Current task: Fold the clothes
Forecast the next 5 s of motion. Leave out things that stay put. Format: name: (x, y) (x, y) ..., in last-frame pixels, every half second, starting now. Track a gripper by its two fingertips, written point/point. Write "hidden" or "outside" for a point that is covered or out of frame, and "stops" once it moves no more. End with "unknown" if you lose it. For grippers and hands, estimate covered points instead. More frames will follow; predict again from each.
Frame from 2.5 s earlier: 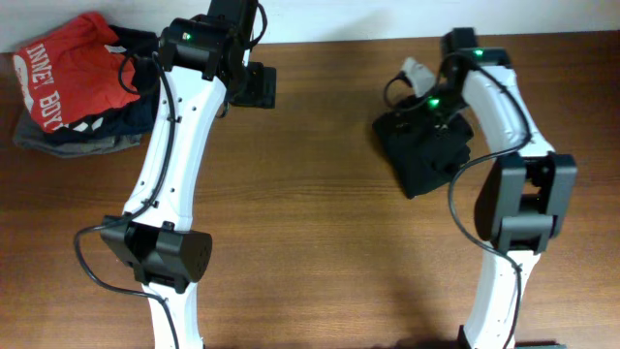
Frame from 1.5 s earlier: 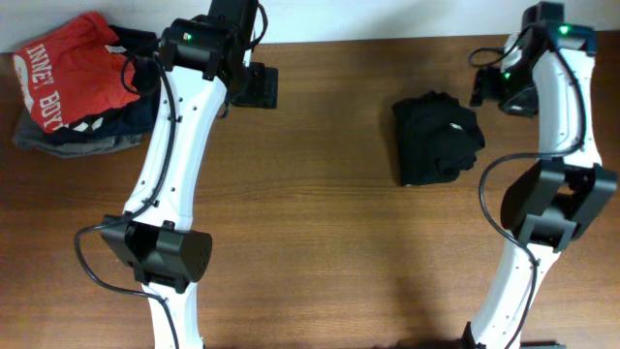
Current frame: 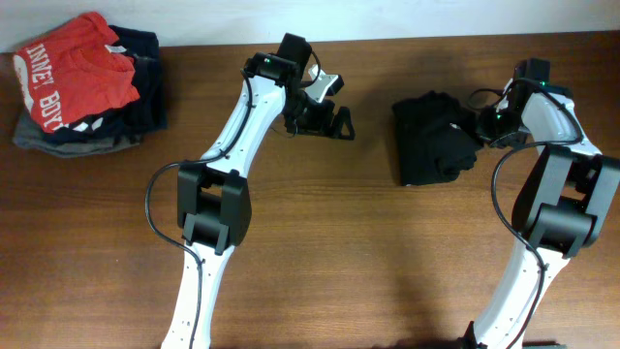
folded black garment: (436, 139) (408, 139) (351, 141) (347, 141) (347, 141) (350, 141) (360, 144) (363, 144) (341, 130) (286, 93) (231, 57)
robot's left gripper: (322, 131)/(354, 135) (322, 131)/(354, 135) (319, 126)/(352, 132) (290, 121)/(323, 124) (309, 136)/(334, 136) (327, 144)/(347, 140) (350, 150)/(365, 149) (355, 153)/(358, 153) (353, 149)/(356, 149) (300, 102)/(304, 103) (225, 63)/(230, 63)
robot's right gripper: (484, 140)/(484, 140) (443, 144)/(443, 144) (384, 152)/(385, 152) (412, 150)/(430, 159) (412, 152)/(434, 164) (412, 152)/(434, 163) (393, 150)/(415, 158) (392, 149)/(415, 158) (394, 151)/(417, 159) (397, 152)/(421, 160) (397, 155)/(422, 162)

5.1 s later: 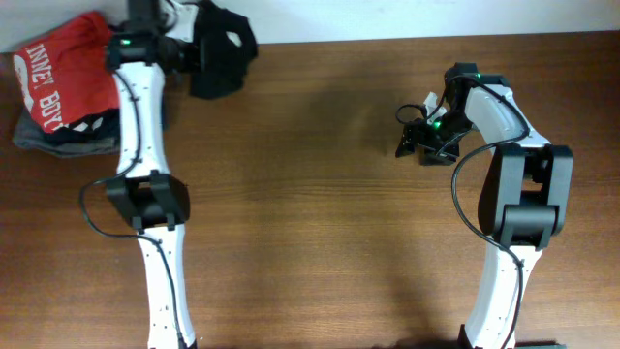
folded black garment: (220, 49) (163, 55) (105, 61) (68, 64) (64, 65) (63, 67) (63, 69) (63, 70) stops
robot's left gripper: (206, 54)/(211, 54) (122, 47)/(128, 45) (68, 62)/(73, 59) (36, 92)/(72, 70) (7, 78)/(45, 52) (17, 25)/(17, 25) (44, 47)/(46, 46) (44, 50)/(47, 49) (32, 27)/(40, 22) (53, 61)/(84, 45) outside
robot's right gripper: (397, 155)/(422, 163) (398, 157)/(424, 165) (398, 158)/(424, 166) (399, 162)/(425, 170) (399, 162)/(425, 170) (398, 161)/(425, 169) (398, 162)/(425, 170) (399, 167)/(426, 176) (398, 166)/(426, 175) (399, 166)/(425, 176) (415, 130)/(442, 140)

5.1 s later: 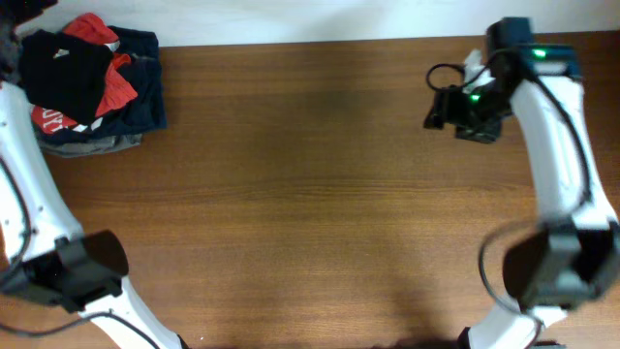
robot's left gripper: outside outside (10, 41)/(63, 14) stops
robot's right gripper: (426, 125)/(455, 135) (458, 165)/(496, 175) (468, 211)/(529, 219) (461, 218)/(518, 223) (459, 221)/(517, 221) (444, 239)/(502, 220) (420, 220)/(471, 201) (431, 208)/(487, 193) (431, 215)/(482, 206) stops

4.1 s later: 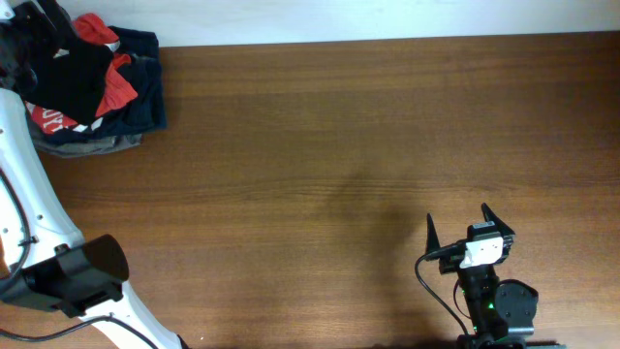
robot's left gripper: (13, 45)/(65, 18) (13, 45)/(65, 18) (13, 45)/(65, 18) (24, 78)/(79, 50) (96, 117)/(153, 104) (144, 188)/(200, 191) (155, 208)/(210, 212) (158, 216)/(213, 220) stops

